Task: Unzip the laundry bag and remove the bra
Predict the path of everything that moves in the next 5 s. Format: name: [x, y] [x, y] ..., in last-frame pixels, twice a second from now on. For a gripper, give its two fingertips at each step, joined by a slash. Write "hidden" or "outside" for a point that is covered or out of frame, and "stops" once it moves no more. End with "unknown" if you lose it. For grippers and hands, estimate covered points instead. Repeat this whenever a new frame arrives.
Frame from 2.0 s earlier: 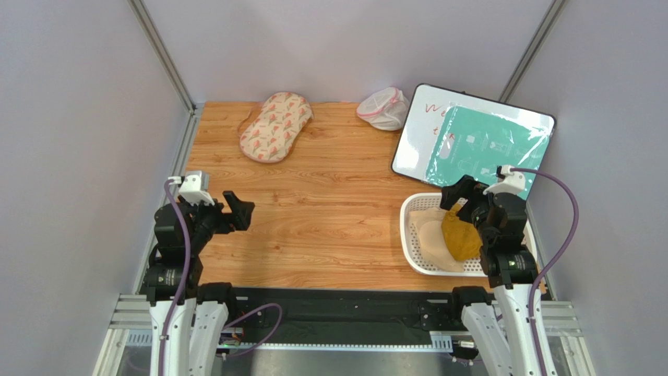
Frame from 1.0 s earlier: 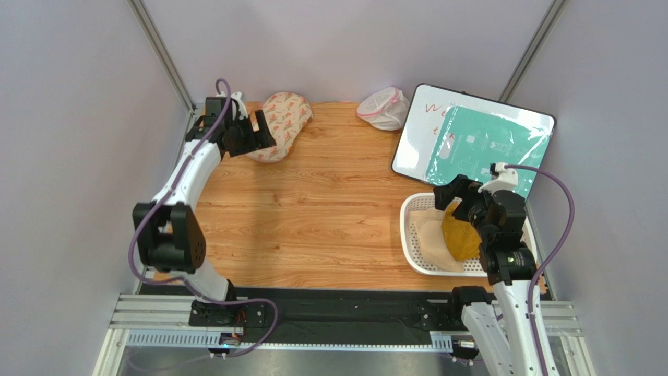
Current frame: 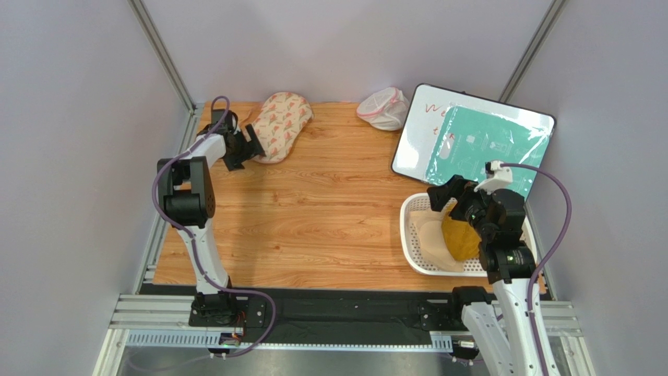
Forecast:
floral-print laundry bag: [278, 127] [279, 127] [284, 128] [297, 155] [306, 186] [313, 202] [310, 203] [311, 204] [312, 208] [321, 203] [322, 203]
robot's left gripper: [244, 166]/[264, 155] [251, 158]/[262, 151] [258, 151]/[258, 151] [267, 171]/[267, 171] [267, 192]/[267, 192] [272, 200]/[272, 200] [271, 201]/[271, 201] [255, 194]/[281, 203] [303, 192]/[322, 217] [336, 216]/[345, 245] [342, 209]/[349, 231]
robot's right gripper: [429, 189]/[456, 194] [427, 189]/[453, 194] [426, 189]/[451, 194] [391, 192]/[414, 194] [356, 201]/[379, 201] [350, 200]/[374, 200] [347, 209]/[367, 208] [348, 207]/[351, 207] [353, 209]/[353, 209] [363, 206]/[363, 206] [365, 207]/[365, 207]

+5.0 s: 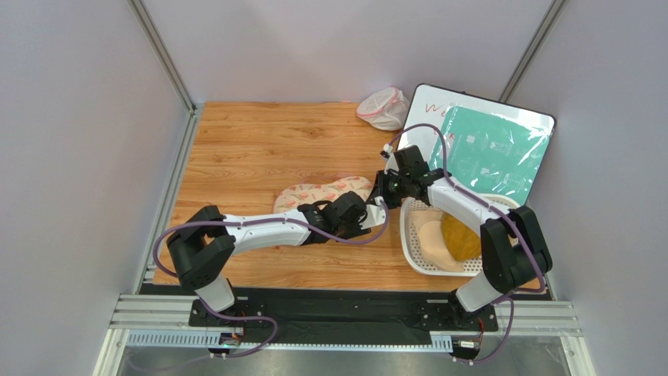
floral-print laundry bag: [323, 203] [326, 200] [327, 204] [325, 217] [323, 224] [321, 227] [319, 229] [317, 232] [317, 232] [323, 230] [325, 230]
robot's left gripper: [342, 210]/[348, 228] [345, 213]/[345, 213] [344, 217]/[344, 217] [340, 225]/[340, 225] [343, 229]/[343, 229] [345, 232]/[345, 232] [345, 233]/[345, 233] [345, 234]/[345, 234] [345, 233]/[345, 233] [349, 231]/[349, 231] [350, 232]/[350, 232]
robot's right gripper: [366, 207]/[366, 207] [368, 204]/[368, 204] [369, 204]/[384, 206] [389, 206]/[404, 207] [357, 241]/[370, 232] [355, 228]/[370, 222] [354, 227]/[367, 223] [351, 228]/[362, 224] [356, 224]/[360, 224] [361, 223]/[365, 223] [364, 225]/[365, 224]

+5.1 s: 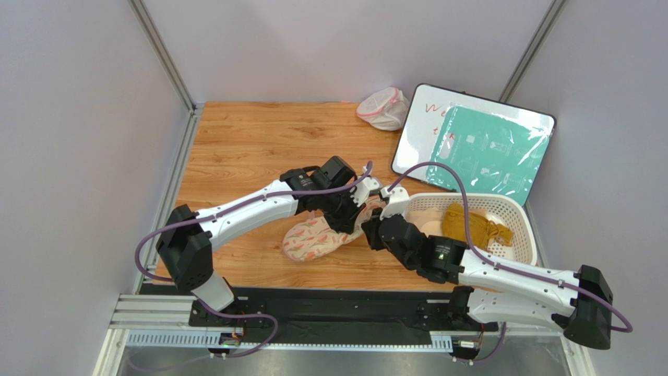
robot's left gripper: [351, 231]/[351, 231] [346, 232]/[346, 232] [344, 233]/[344, 233] [343, 234]/[343, 234] [343, 235]/[343, 235] [343, 232]/[343, 232] [343, 231]/[343, 231] [343, 224]/[351, 244] [351, 226]/[359, 246] [353, 229]/[359, 241] [357, 234]/[357, 234]
robot's right gripper: [366, 224]/[367, 224] [373, 223]/[378, 222] [360, 232]/[371, 227] [352, 236]/[362, 230] [357, 232]/[360, 230] [364, 228]/[364, 228] [378, 223]/[378, 223] [374, 234]/[374, 234] [366, 238]/[366, 238] stops

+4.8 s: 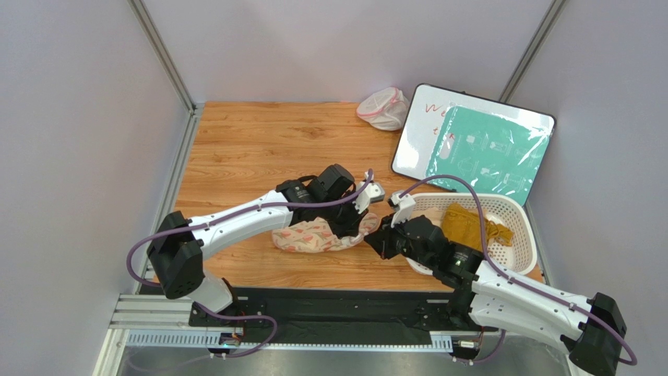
floral-print laundry bag: [323, 230] [323, 230] [322, 233] [320, 236] [316, 241] [315, 242] [316, 242] [317, 242] [321, 244] [325, 247] [333, 246]
robot's left gripper: [357, 234]/[357, 234] [358, 235]/[358, 235] [358, 235]/[358, 235] [355, 230]/[359, 243] [355, 229]/[362, 248] [356, 233]/[362, 252] [358, 244]/[359, 247] [360, 246]/[360, 246] [363, 246]/[363, 246] [362, 251]/[362, 251] [347, 232]/[359, 251]
robot's right gripper: [366, 238]/[366, 238] [370, 236]/[370, 236] [380, 228]/[380, 228] [379, 231]/[379, 231] [368, 245]/[368, 245] [366, 248]/[366, 248] [366, 247]/[366, 247] [369, 244]/[369, 244] [377, 236]/[377, 236] [377, 235]/[377, 235] [384, 233]/[384, 233]

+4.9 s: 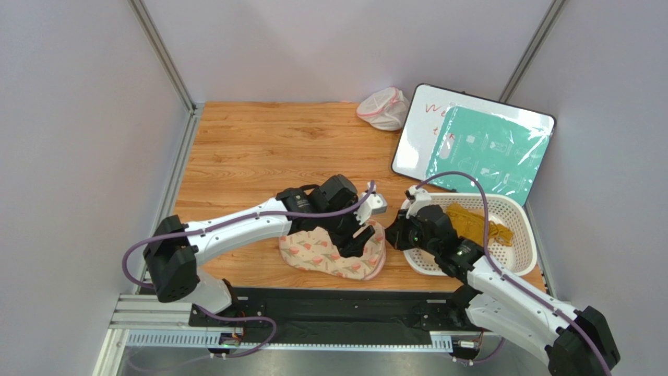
floral-print laundry bag: [333, 247] [336, 245] [339, 240] [335, 236] stops
robot's left gripper: [352, 236]/[362, 255] [304, 243]/[326, 251] [300, 249]/[322, 251] [314, 199]/[336, 202] [343, 218]/[359, 236] [345, 250]/[359, 269] [351, 257]/[360, 269] [357, 263]/[357, 263] [348, 268]/[348, 268] [342, 267]/[342, 267] [342, 261]/[355, 280]
robot's right gripper: [383, 233]/[383, 233] [387, 233]/[387, 233] [385, 234]/[385, 234] [379, 252]/[379, 252] [373, 260]/[373, 260] [369, 262]/[369, 262] [369, 263]/[369, 263] [369, 262]/[369, 262] [370, 261]/[370, 261] [371, 260]/[371, 260] [366, 265]/[366, 265]

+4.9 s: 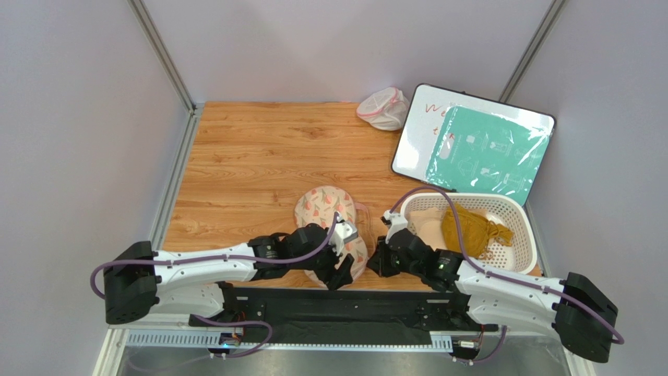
floral-print laundry bag: [331, 236] [327, 238] [328, 239] [330, 239] [333, 238] [343, 236] [345, 235] [345, 238] [347, 240] [348, 239] [337, 240]
robot's left gripper: [339, 262]/[352, 280] [347, 262]/[361, 281] [348, 267]/[354, 273] [350, 271]/[350, 271] [344, 273]/[344, 273] [331, 272]/[331, 272] [322, 262]/[337, 280] [342, 257]/[357, 276] [351, 267]/[351, 267] [345, 268]/[345, 268] [323, 269]/[323, 269]

